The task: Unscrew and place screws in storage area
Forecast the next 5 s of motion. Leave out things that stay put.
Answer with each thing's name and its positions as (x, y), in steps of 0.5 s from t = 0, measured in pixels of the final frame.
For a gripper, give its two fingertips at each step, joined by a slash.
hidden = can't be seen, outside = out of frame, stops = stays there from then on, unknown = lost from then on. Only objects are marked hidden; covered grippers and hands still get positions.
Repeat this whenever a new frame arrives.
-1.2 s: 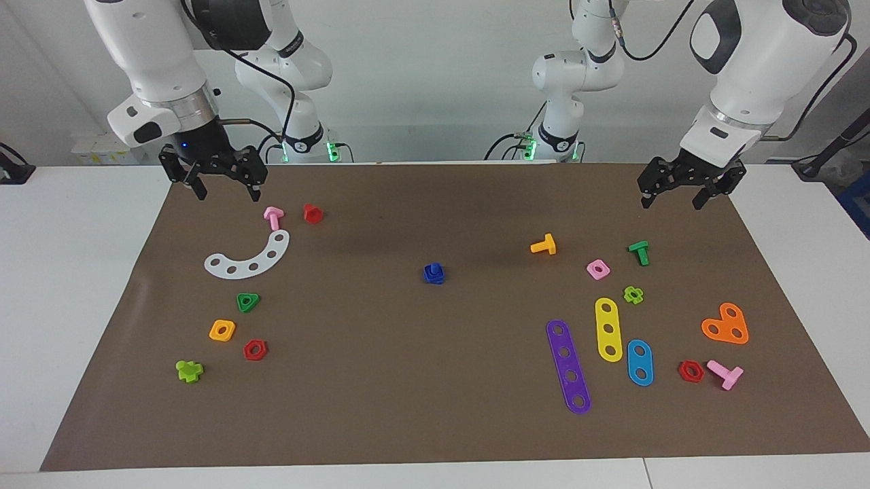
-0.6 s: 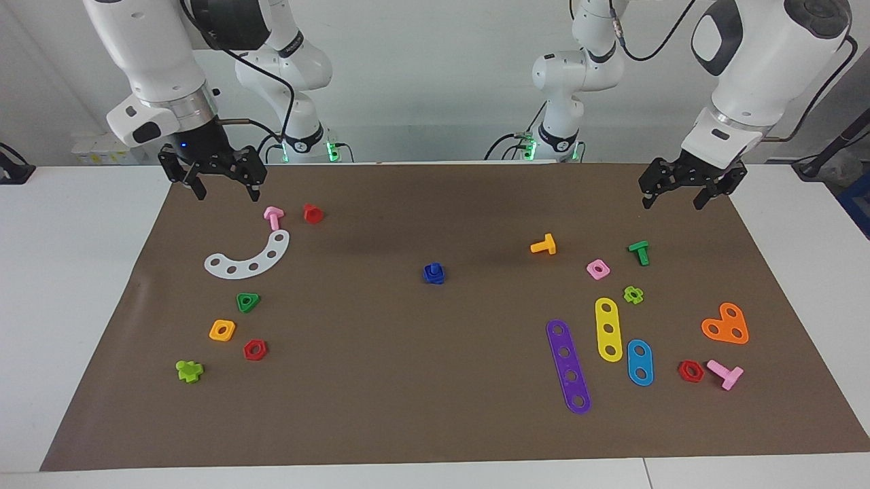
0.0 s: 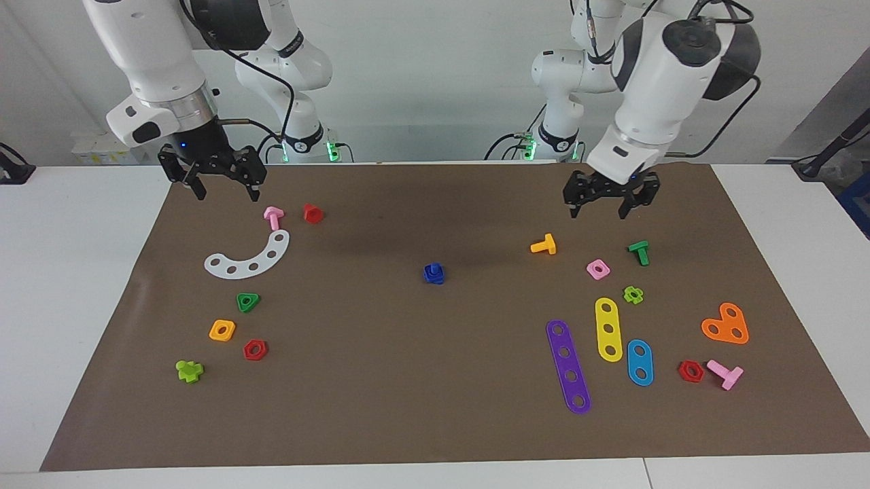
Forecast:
blue square nut: (434, 273) (434, 273) (434, 273) (434, 273) (434, 273) (433, 272) (432, 272) (433, 268) (470, 277) (523, 295) (567, 309)
robot's left gripper: (576, 214)/(620, 215) (476, 245)/(516, 242) (423, 270)/(458, 267) (420, 275)/(449, 273) (419, 273)/(445, 271) (419, 271)/(442, 270) (421, 271)/(438, 270) (420, 269)/(438, 268) (454, 272)/(473, 269) (534, 297)/(554, 296) (556, 304)/(575, 306)
robot's right gripper: (204, 196)/(254, 198) (204, 196)/(254, 198) (204, 196)/(254, 198) (204, 196)/(254, 198) (204, 196)/(254, 198) (204, 196)/(254, 198) (204, 196)/(254, 198) (204, 196)/(254, 198) (222, 205)/(270, 206) (326, 225)/(370, 225) (389, 252)/(428, 250)

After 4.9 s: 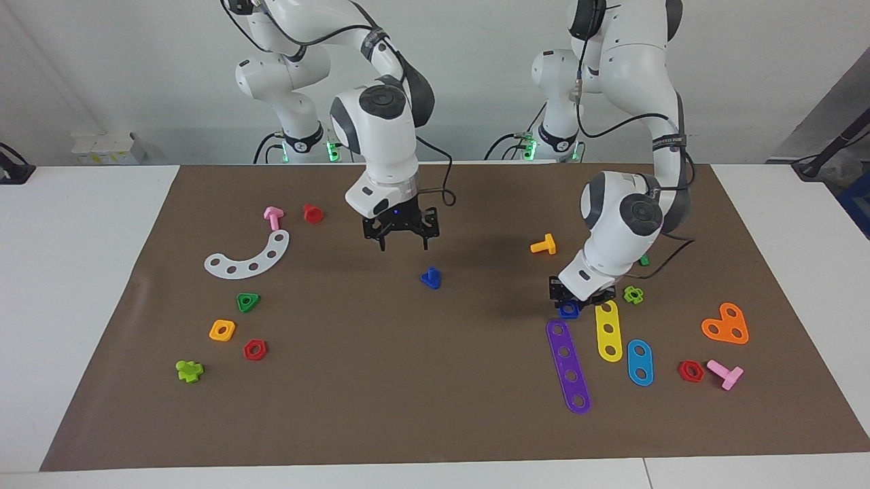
blue screw: (431, 278) (431, 278) (431, 278) (431, 278) (416, 280) (371, 285) (312, 292) (293, 295) stops
robot's left gripper: (558, 305)/(577, 308) (553, 295)/(576, 299) (572, 283)/(610, 291) (639, 264)/(678, 271) (654, 225)/(697, 228) (666, 192)/(712, 193) (678, 166)/(726, 167) (682, 169)/(732, 170) (680, 181)/(730, 182) stops
robot's right gripper: (384, 248)/(424, 247) (406, 265)/(441, 263) (418, 276)/(447, 274) (423, 276)/(442, 275) (425, 278)/(432, 277) (358, 282)/(366, 282) (303, 287)/(311, 288) (285, 293)/(292, 293) (285, 294)/(299, 294) (252, 279)/(293, 282) (200, 222)/(247, 228)

